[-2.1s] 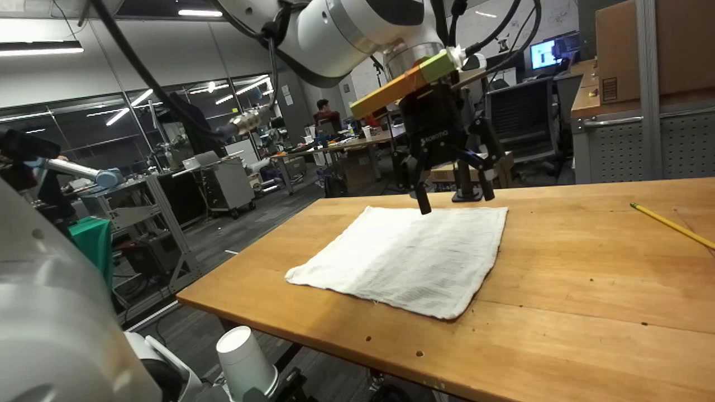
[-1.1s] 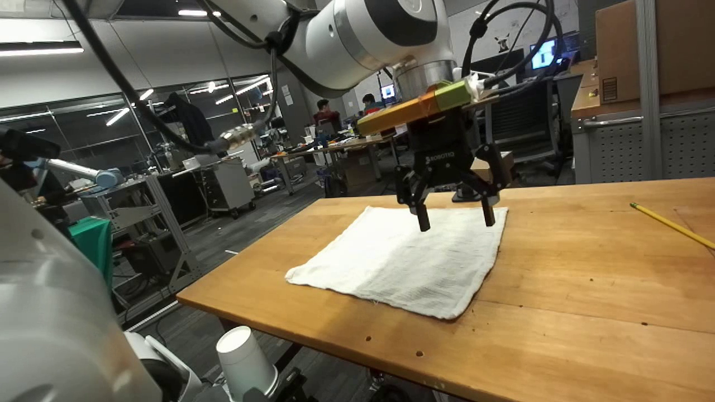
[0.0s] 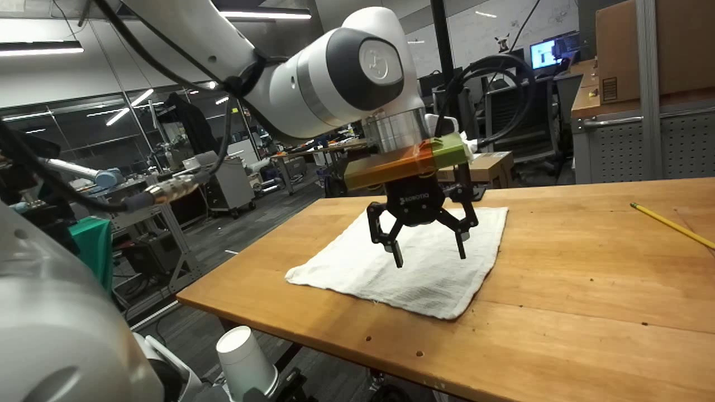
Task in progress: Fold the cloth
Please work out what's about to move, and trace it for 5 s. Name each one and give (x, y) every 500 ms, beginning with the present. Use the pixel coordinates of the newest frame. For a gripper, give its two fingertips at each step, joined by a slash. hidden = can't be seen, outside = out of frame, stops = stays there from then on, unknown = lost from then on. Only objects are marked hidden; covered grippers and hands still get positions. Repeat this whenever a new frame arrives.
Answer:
white cloth: (411, 256) (411, 256) (411, 256) (411, 256) (412, 255) (412, 253) (407, 251) (397, 248) (392, 245) (388, 243) (385, 240)
gripper: (462, 256)/(404, 266) (461, 269)/(405, 279) (464, 279)/(408, 291) (469, 297)/(414, 309) (472, 304)/(429, 315) (460, 310)/(448, 314) (445, 304)/(439, 306) (427, 278)/(422, 281) (412, 254)/(408, 257) (397, 231)/(393, 234) (379, 224)/(376, 226)

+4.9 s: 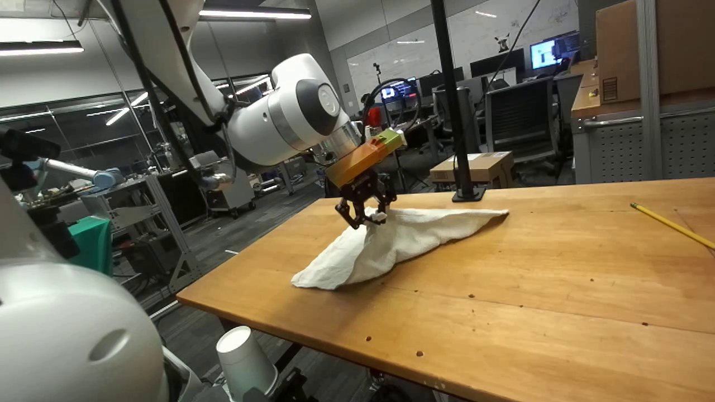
white cloth: (385, 241) (385, 235) (384, 229) stops
gripper: (384, 225)/(380, 227) (367, 222)/(364, 224) (363, 207)/(360, 209) (372, 193)/(369, 195) (362, 205)/(359, 207) (360, 209)/(357, 211) (361, 209)/(355, 213) (368, 204)/(348, 218) (373, 202)/(347, 219) (398, 201)/(371, 220) (427, 194)/(400, 215)

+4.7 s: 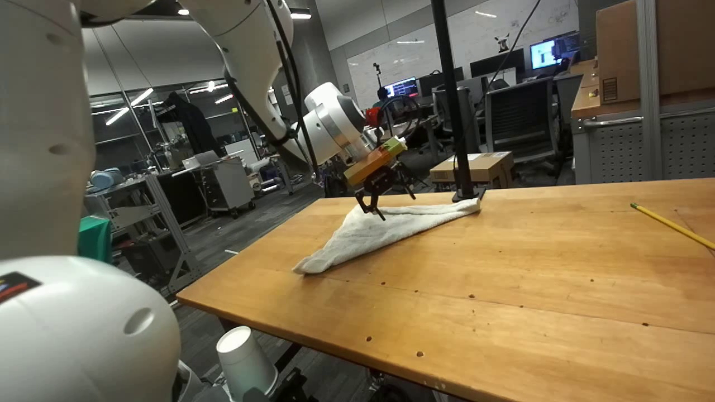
gripper: (411, 199)/(384, 219) (440, 191)/(412, 212) (457, 189)/(428, 210) (473, 191)/(444, 212) (483, 194)/(453, 215) (483, 200)/(459, 216) (475, 209)/(469, 213) (474, 205)/(471, 207) (464, 177)/(461, 180) (447, 172)/(445, 174) (427, 172)/(425, 174)

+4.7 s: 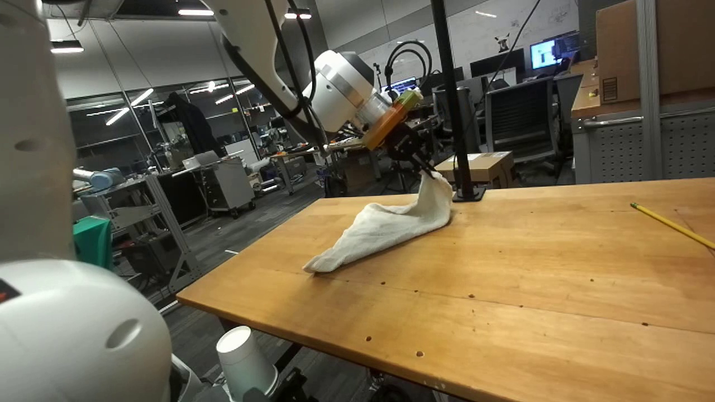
white cloth: (391, 223) (385, 224) (378, 224) (371, 226) (361, 232) (354, 237) (347, 242) (341, 246) stops
gripper: (437, 175)/(434, 177) (420, 166)/(418, 169) (404, 163)/(401, 166) (366, 177)/(364, 179) (341, 195)/(338, 197) (304, 227)/(301, 228) (275, 252)/(272, 254) (295, 252)/(274, 258) (321, 234)/(281, 243) (332, 225)/(293, 234) (366, 206)/(326, 214)

